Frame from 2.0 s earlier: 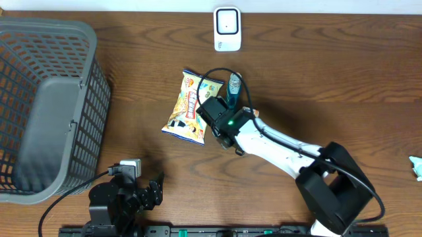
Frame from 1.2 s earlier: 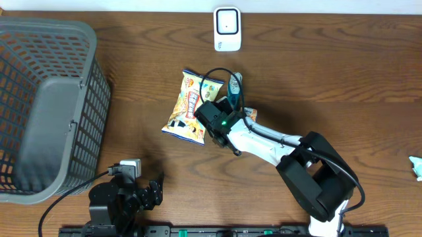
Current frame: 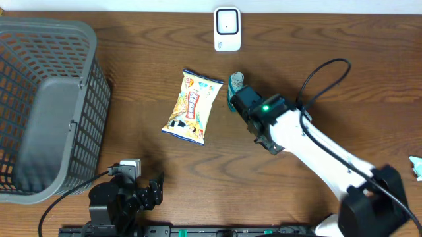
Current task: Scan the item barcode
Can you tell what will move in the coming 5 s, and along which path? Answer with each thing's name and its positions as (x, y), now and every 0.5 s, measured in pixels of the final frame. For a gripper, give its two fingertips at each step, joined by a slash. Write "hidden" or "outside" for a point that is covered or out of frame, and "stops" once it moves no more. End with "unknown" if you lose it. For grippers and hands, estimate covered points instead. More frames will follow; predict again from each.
small orange tissue pack: hidden (281, 145) (281, 145) (281, 145) (281, 145) (281, 145) (278, 144) (273, 141) (273, 141) (272, 139) (270, 139)
robot's right gripper: (277, 135)/(277, 135) (277, 131)/(283, 144) (285, 115)/(306, 142) (283, 124)/(310, 147) (280, 128)/(306, 145) (260, 129)/(284, 143) (257, 130)/(276, 141) (265, 132)/(287, 142) (278, 139)/(298, 148) (276, 137)/(292, 144) (279, 132)/(279, 132)

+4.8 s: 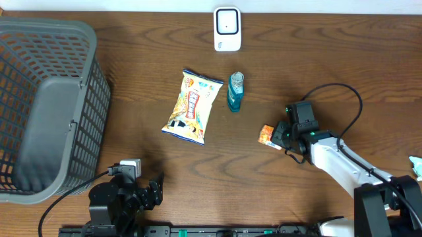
small orange tissue pack: (272, 137) (268, 141) (264, 145) (260, 148) (264, 150) (264, 150) (264, 150) (257, 149) (253, 147) (252, 158) (251, 167)
robot's right gripper: (276, 134)/(283, 137) (279, 139)/(279, 139) (277, 143)/(277, 143) (272, 147)/(272, 147) (281, 141)/(294, 152) (274, 142)/(287, 149) (269, 142)/(282, 148) (263, 148)/(263, 148) (262, 144)/(262, 144) (258, 163)/(258, 163) (258, 168)/(258, 168)

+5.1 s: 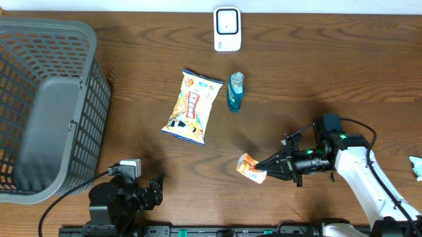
small orange tissue pack: (251, 168) (253, 174) (273, 128) (278, 75) (255, 22) (233, 3) (228, 12) (270, 14) (382, 84) (403, 116) (407, 122)
robot's right gripper: (258, 169)/(258, 169) (259, 174)/(259, 174) (281, 145)/(281, 145) (295, 64)/(295, 64) (255, 12)/(255, 12) outside (235, 9)/(235, 9) (296, 13)/(296, 13) (401, 86)/(401, 86) (411, 100)/outside (351, 36)/(368, 56)

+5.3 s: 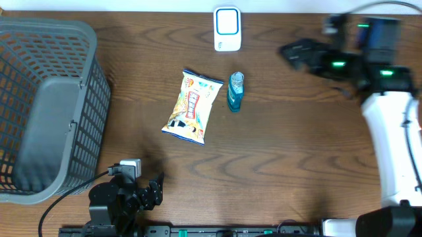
teal mouthwash bottle: (235, 92) (235, 92) (235, 92) (235, 92) (234, 92) (252, 100) (273, 110) (279, 114) (277, 117) stops
robot's right gripper: (269, 52)/(293, 56) (221, 92)/(246, 66) (222, 81)/(242, 72) (227, 82)/(243, 77) (232, 79)/(239, 77) (251, 82)/(259, 81) (284, 96)/(291, 100) (296, 105)/(302, 113) (293, 107)/(298, 118) (285, 94)/(294, 110) (276, 86)/(296, 108)

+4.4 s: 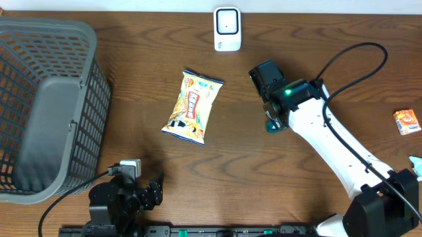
robot's right gripper: (287, 96)/(294, 110) (278, 86)/(295, 107) (262, 69)/(299, 83) (259, 97)/(298, 84) (261, 96)/(287, 69) (267, 117)/(282, 87) (281, 112)/(297, 83) (277, 118)/(292, 91) (277, 123)/(291, 98) (274, 123)/(286, 102) (272, 127)/(286, 101)

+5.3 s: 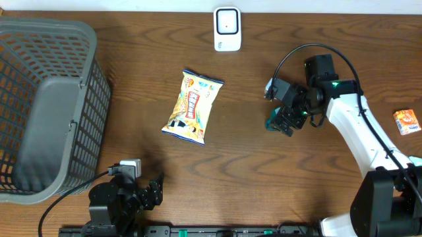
teal mouthwash bottle: (280, 117) (280, 113) (278, 113) (251, 109) (247, 115) hidden hidden hidden hidden (240, 17) (294, 12)
robot's right gripper: (271, 125)/(285, 100) (276, 114)/(281, 105) (273, 110)/(278, 104) (254, 101)/(258, 97) (251, 103)/(255, 100) (261, 75)/(269, 71) (256, 42)/(266, 37) (243, 20)/(251, 15) (219, 16)/(222, 11) (225, 21)/(228, 16) (268, 5)/(272, 0)

